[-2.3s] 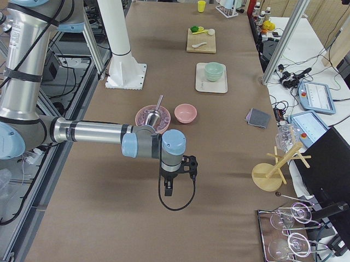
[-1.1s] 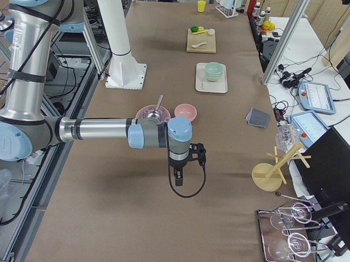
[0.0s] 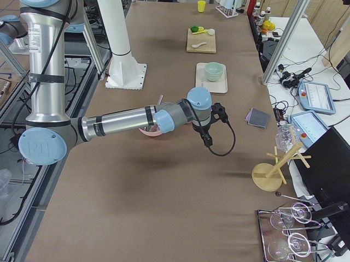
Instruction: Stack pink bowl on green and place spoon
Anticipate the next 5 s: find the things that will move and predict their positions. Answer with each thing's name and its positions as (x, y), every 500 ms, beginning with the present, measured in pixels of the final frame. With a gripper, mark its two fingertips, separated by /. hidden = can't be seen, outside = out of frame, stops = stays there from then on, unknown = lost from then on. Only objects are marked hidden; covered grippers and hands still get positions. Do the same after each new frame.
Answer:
small pink bowl: hidden hidden hidden (186, 113) (189, 109) (192, 106) (198, 99) (207, 82) (217, 65) (217, 64) (215, 67)
robot's right gripper: (199, 129)/(207, 144) (198, 110)/(204, 124) (195, 108)/(200, 120) (193, 113)/(197, 124) (194, 118)/(195, 121) (195, 118)/(195, 118) (202, 103)/(202, 103) (211, 75)/(211, 76) (219, 68)/(219, 68) (216, 69)/(216, 69) (215, 71)/(215, 72)

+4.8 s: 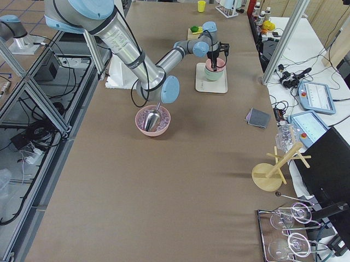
robot's left gripper: outside outside outside outside outside (204, 12)/(206, 16) (201, 32)/(204, 37) (198, 39)/(201, 44) (199, 43)/(201, 45) (200, 44)/(201, 45) (204, 46)/(205, 47)
robot's right gripper: (215, 71)/(215, 71) (215, 72)/(214, 73) (215, 73)/(215, 73) (217, 69)/(217, 74) (222, 74)/(223, 84) (228, 86)/(232, 96) (230, 110)/(235, 122) (225, 133)/(228, 149) (221, 136)/(224, 152) (221, 137)/(224, 153) (218, 141)/(220, 158)

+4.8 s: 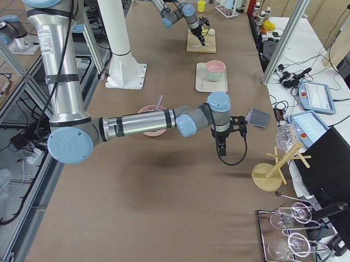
white spoon: (200, 45) (207, 52) (215, 60) (217, 63) stops
robot's left gripper: (202, 45)/(202, 46) (208, 48)/(209, 48) (218, 58)/(219, 58) (217, 62)/(218, 63) (213, 61)/(219, 64) (206, 51)/(211, 57) (200, 28)/(200, 36) (203, 7)/(199, 15) outside outside outside
robot's right gripper: (220, 139)/(222, 155) (215, 146)/(216, 162) (213, 149)/(214, 165) (213, 149)/(214, 166) (213, 150)/(214, 166) (212, 152)/(213, 169) (209, 156)/(210, 174) (206, 159)/(207, 177) (206, 159)/(207, 177) (206, 159)/(207, 177) (202, 162)/(203, 180)

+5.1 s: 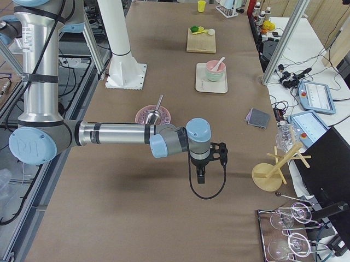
robot's right gripper: (201, 162)/(202, 180) (194, 166)/(195, 184) (187, 170)/(188, 188) (179, 171)/(179, 189) stops

